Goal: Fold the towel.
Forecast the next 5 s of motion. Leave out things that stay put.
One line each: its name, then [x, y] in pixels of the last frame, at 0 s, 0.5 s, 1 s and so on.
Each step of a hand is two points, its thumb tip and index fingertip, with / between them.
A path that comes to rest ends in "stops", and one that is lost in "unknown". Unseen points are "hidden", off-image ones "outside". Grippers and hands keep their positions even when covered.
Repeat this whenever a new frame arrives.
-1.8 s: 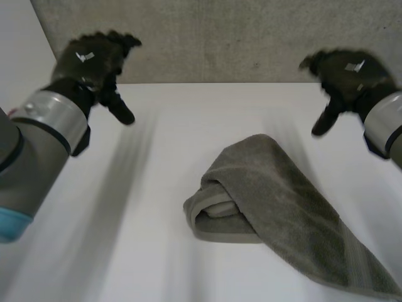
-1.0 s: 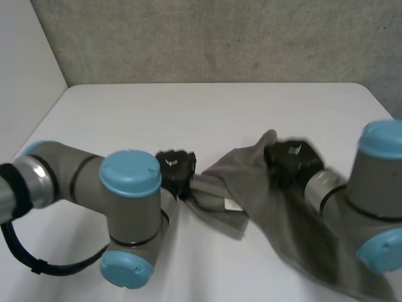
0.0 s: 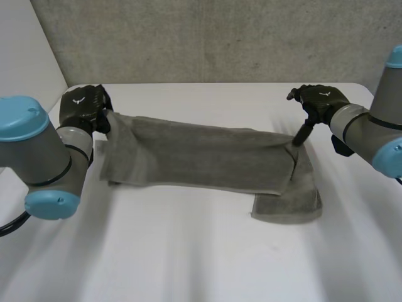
grey towel: [212, 161] [205, 162] [198, 164] [192, 165] [192, 164] [200, 162] [216, 159] [219, 159] [230, 120] [221, 95] [198, 85]
left hand: [107, 129]/[111, 113] [109, 151]/[116, 127] [111, 174]/[122, 140] [112, 192]/[126, 152] [113, 193]/[126, 152] [121, 195]/[136, 156] [150, 187]/[164, 157] [164, 178]/[174, 161] [124, 111]/[132, 96] [102, 53]/[110, 41] [100, 9]/[111, 3]
right hand: [296, 143]/[289, 98] [293, 171]/[281, 129] [290, 198]/[273, 161] [288, 218]/[267, 185] [291, 206]/[273, 182] [308, 172]/[297, 155] [335, 147]/[330, 132] [337, 149]/[333, 133] [371, 72]/[368, 54] [363, 25]/[359, 9] [322, 11]/[314, 1]

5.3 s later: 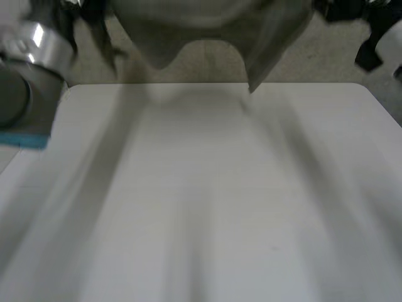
grey towel: [210, 26] [215, 141] [221, 155] [223, 155] stops
left hand: [94, 9]/[103, 0] [139, 173]/[159, 144] [139, 199]/[162, 161] [134, 195]/[153, 158] [129, 192]/[145, 155] [129, 186]/[142, 155] [131, 180]/[141, 157] [133, 180]/[145, 155] [134, 176]/[147, 146] [136, 174]/[148, 145] [136, 174]/[145, 149]
right hand: [323, 14]/[315, 3] [327, 139]/[316, 120] [349, 161]/[339, 140] [355, 161]/[346, 141] [361, 162]/[354, 143] [362, 163]/[355, 144] [361, 164]/[353, 146] stops

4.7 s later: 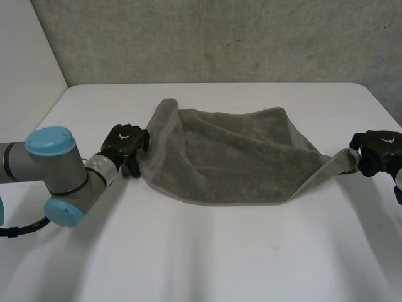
grey towel: [225, 156] [225, 156] [225, 156] [225, 156] [226, 155] [232, 148] [248, 126] [221, 151] [211, 149] [204, 148] [207, 150]
left hand: [136, 175]/[146, 149] [136, 173]/[145, 148] [136, 172]/[147, 143] [136, 170]/[150, 138] [136, 165]/[148, 141] [121, 151]/[130, 136] [74, 104]/[82, 89] [92, 112]/[98, 99] [91, 137]/[97, 125] [90, 157]/[96, 145] [88, 158]/[95, 146]
right hand: [360, 166]/[352, 148] [359, 166]/[351, 148] [358, 167]/[350, 148] [357, 167]/[350, 148] [357, 167]/[350, 148] [357, 166]/[349, 148] outside [343, 98]/[331, 78] [328, 138]/[318, 122] [317, 175]/[305, 159] [324, 196]/[301, 165]

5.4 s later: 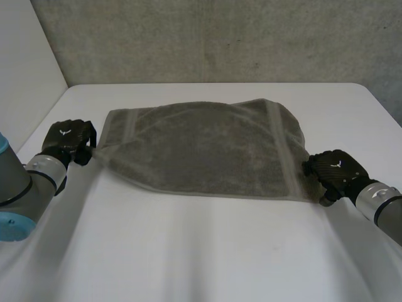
grey towel: [207, 150] [207, 150] [207, 149] [207, 149] [207, 149] [207, 150] [207, 149] [204, 146] [202, 143] [209, 167] [201, 114]
left hand: [87, 159]/[94, 147] [88, 159]/[94, 147] [88, 159]/[94, 147] [89, 160]/[95, 147] [89, 160]/[95, 148] [89, 160]/[95, 148] [89, 159]/[95, 147] [85, 154]/[91, 142] [81, 149]/[87, 137] [68, 176]/[75, 164] [61, 103]/[68, 90]
right hand: [324, 202]/[307, 173] [321, 198]/[304, 170] [318, 194]/[302, 168] [315, 191]/[300, 166] [310, 194]/[296, 168] [305, 197]/[291, 171] [303, 196]/[289, 170] [309, 177]/[297, 157] [315, 158]/[306, 143] [340, 189]/[324, 175] [341, 122]/[328, 103]

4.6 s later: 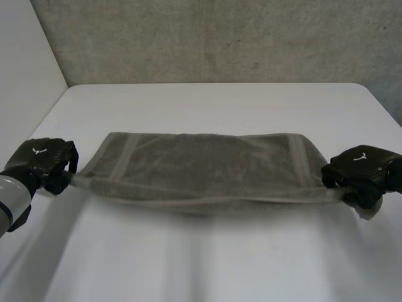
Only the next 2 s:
grey towel: [210, 173] [199, 99] [194, 94] [205, 160] [215, 173]
left hand: [65, 184]/[72, 172] [60, 83]/[66, 69] [67, 77]/[73, 63] [78, 161]/[84, 147] [72, 162]/[79, 148]
right hand: [346, 198]/[329, 184] [340, 104]/[328, 83] [327, 93]/[317, 72] [326, 164]/[313, 150] [346, 167]/[330, 152]

